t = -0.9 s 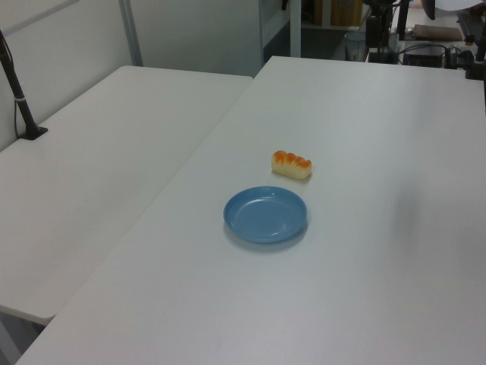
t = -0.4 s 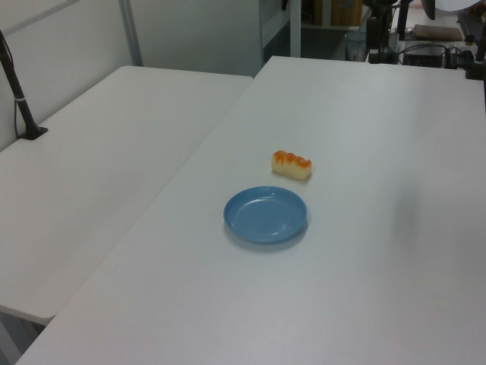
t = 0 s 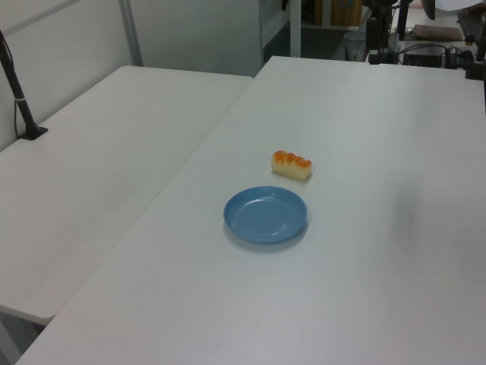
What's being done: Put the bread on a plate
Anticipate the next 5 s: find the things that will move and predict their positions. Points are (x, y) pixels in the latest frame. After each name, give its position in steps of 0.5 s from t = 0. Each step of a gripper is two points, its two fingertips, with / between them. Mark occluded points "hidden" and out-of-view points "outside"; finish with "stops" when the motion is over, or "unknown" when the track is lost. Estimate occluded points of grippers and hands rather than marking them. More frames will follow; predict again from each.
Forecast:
bread roll with orange top: (292, 165) (292, 165) (292, 165) (292, 165) (291, 164) (289, 162) (285, 157) (280, 186) (274, 201) (276, 207) (276, 208)
gripper: (383, 47)/(375, 64) (367, 56)/(359, 73) (334, 94)/(324, 111) (310, 139)/(297, 156) (300, 159)/(287, 175) (297, 162)/(290, 172) (292, 152)/(285, 161) (285, 179)/(280, 190) (280, 196)/(275, 209) (278, 187)/(268, 209) (313, 127)/(302, 149)

